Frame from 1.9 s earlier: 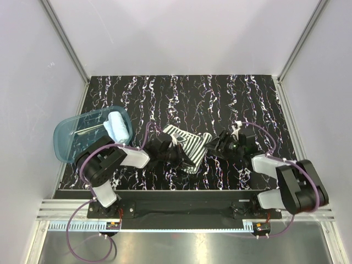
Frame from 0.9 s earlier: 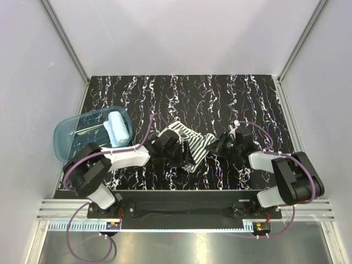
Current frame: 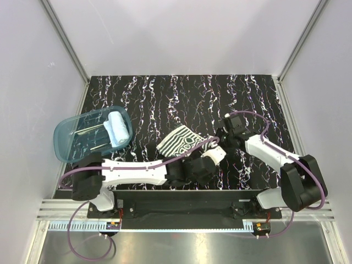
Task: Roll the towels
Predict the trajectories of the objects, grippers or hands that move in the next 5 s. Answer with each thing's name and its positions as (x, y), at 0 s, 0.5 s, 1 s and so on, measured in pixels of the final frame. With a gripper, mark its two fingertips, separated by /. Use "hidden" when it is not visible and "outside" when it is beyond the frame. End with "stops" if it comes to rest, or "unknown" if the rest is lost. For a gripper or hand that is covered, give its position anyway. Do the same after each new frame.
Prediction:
green and white striped towel: (186, 147) (186, 149) (187, 148) (188, 147) (191, 148) (191, 148) (191, 149) stops
robot's left gripper: (197, 161)/(208, 173) (196, 167)/(206, 179) (192, 166)/(204, 177) (196, 166)/(199, 168) (197, 165)/(200, 167) (196, 165)/(198, 165) (195, 164)/(196, 163) (194, 164)/(196, 163) (186, 162)/(194, 160) (188, 150)/(200, 158) (195, 166)/(204, 179)
robot's right gripper: (208, 151)/(209, 152) (208, 154)/(209, 154) (207, 153)/(208, 153) (209, 153)/(211, 153) (210, 148)/(221, 153) (207, 146)/(218, 151) (204, 151)/(213, 157) (202, 152)/(205, 155) (203, 154)/(204, 155) (207, 154)/(208, 155) (207, 156)/(209, 157)

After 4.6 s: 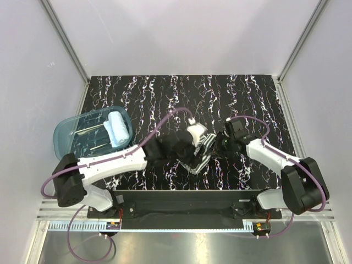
green and white striped towel: (193, 150) (193, 150) (194, 148) (196, 147) (199, 147) (202, 146) (201, 144) (199, 143) stops
robot's left gripper: (189, 151)/(201, 160) (195, 166)/(204, 179) (193, 164)/(202, 175) (195, 163)/(197, 166) (196, 160)/(199, 163) (195, 160)/(198, 161) (195, 156)/(198, 155) (194, 156)/(198, 153) (191, 154)/(197, 151) (176, 135)/(193, 140) (190, 144)/(205, 156)
robot's right gripper: (207, 154)/(208, 155) (207, 156)/(209, 157) (207, 156)/(209, 157) (208, 156)/(209, 156) (210, 148)/(224, 154) (211, 136)/(224, 143) (204, 143)/(214, 149) (203, 145)/(211, 150) (205, 147)/(205, 147) stops

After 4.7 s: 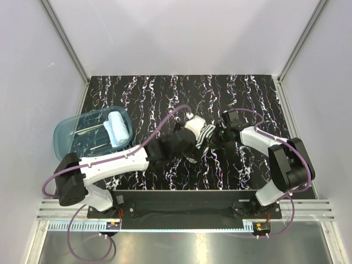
green and white striped towel: (198, 142) (198, 142) (197, 143) (199, 142) (202, 141) (206, 139) (205, 136) (203, 135) (202, 135) (200, 134) (198, 134)
robot's left gripper: (186, 138)/(203, 148) (193, 148)/(206, 160) (197, 154)/(209, 165) (193, 153)/(206, 163) (197, 147)/(204, 151) (198, 145)/(204, 147) (194, 145)/(200, 145) (193, 145)/(199, 143) (192, 145)/(199, 142) (192, 145)/(198, 142) (187, 148)/(195, 144)
robot's right gripper: (206, 147)/(206, 147) (206, 149)/(206, 149) (207, 150)/(207, 150) (207, 149)/(207, 149) (207, 144)/(209, 145) (211, 138)/(226, 144) (212, 136)/(226, 143) (205, 135)/(217, 143) (203, 131)/(214, 139) (200, 127)/(209, 135) (198, 131)/(200, 132)

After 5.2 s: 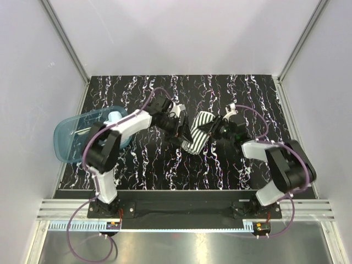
green and white striped towel: (198, 133) (200, 123) (172, 112) (116, 126) (106, 124) (112, 130) (110, 135) (107, 138) stops
translucent blue plastic bin: (92, 134) (92, 134) (92, 134) (92, 134) (93, 134) (97, 137) (99, 140) stops
rolled light blue towel: (117, 129) (117, 129) (117, 129) hidden (117, 130) (121, 133) (124, 136) stops
robot's left gripper: (180, 144)/(192, 142) (179, 124)/(188, 123) (141, 104)/(157, 106) (91, 134)/(112, 133) (98, 146)/(119, 146) (100, 145)/(120, 146) (102, 144)/(122, 145) (101, 144)/(121, 144) (101, 144)/(121, 144) (101, 144)/(122, 143) (102, 143)/(123, 141)
robot's right gripper: (199, 128)/(202, 129) (203, 118)/(205, 118) (167, 103)/(169, 103) (110, 127)/(112, 127) (102, 119)/(104, 119) (111, 129)/(114, 129) (107, 134)/(111, 132) (102, 140)/(113, 135) (105, 136)/(118, 130) (109, 125)/(123, 118) (146, 123)/(163, 115)

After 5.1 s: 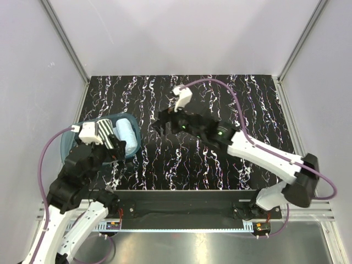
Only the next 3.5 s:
robot's left gripper: (104, 142)/(125, 141) (104, 131)/(124, 129) (98, 138)/(117, 133) (98, 134)/(117, 128) (104, 138)/(123, 136) stops
robot's right gripper: (153, 124)/(170, 116) (178, 130)/(196, 123) (184, 140)/(200, 133) (181, 143)/(197, 137) (183, 145)/(199, 137) (181, 145)/(198, 139) (185, 145)/(202, 140) unknown

